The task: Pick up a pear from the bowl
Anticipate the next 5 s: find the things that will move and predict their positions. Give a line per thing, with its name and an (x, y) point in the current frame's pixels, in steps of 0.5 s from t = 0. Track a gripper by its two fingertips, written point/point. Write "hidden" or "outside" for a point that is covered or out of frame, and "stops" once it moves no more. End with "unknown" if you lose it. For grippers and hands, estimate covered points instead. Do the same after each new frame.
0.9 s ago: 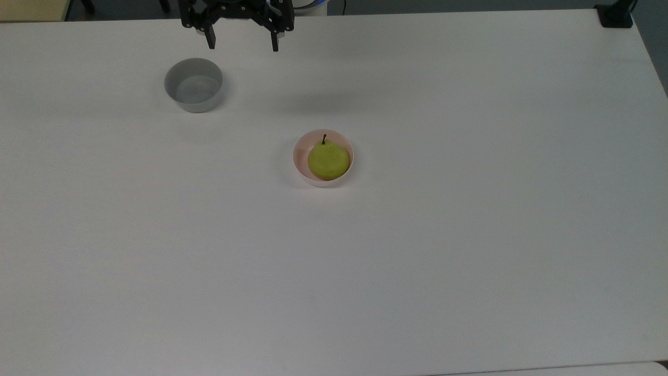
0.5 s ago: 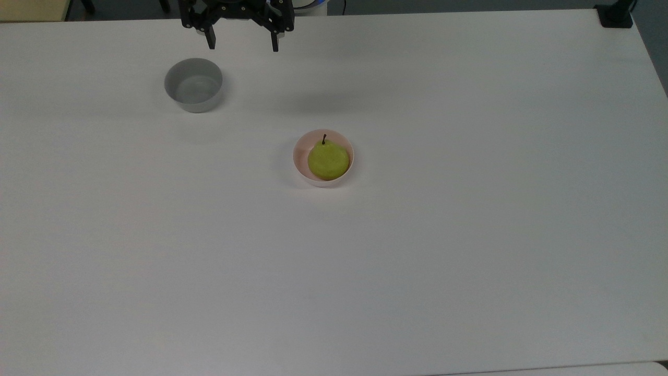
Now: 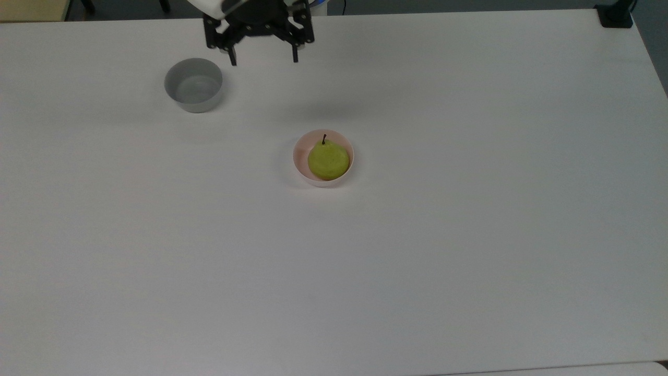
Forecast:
green pear: (328, 160) (328, 160) (328, 160) (328, 160) (328, 160) (327, 159) (325, 127) (251, 152) (214, 180) (215, 185) (215, 185)
gripper: (237, 61)/(292, 58) (281, 114)/(329, 105) (299, 150)/(343, 140) (306, 158)/(345, 148) (307, 162)/(346, 151) (312, 160)/(344, 152) (307, 126)/(343, 118) (209, 133)/(249, 131) (195, 177)/(232, 176) (191, 178)/(236, 177) (219, 136)/(272, 139)

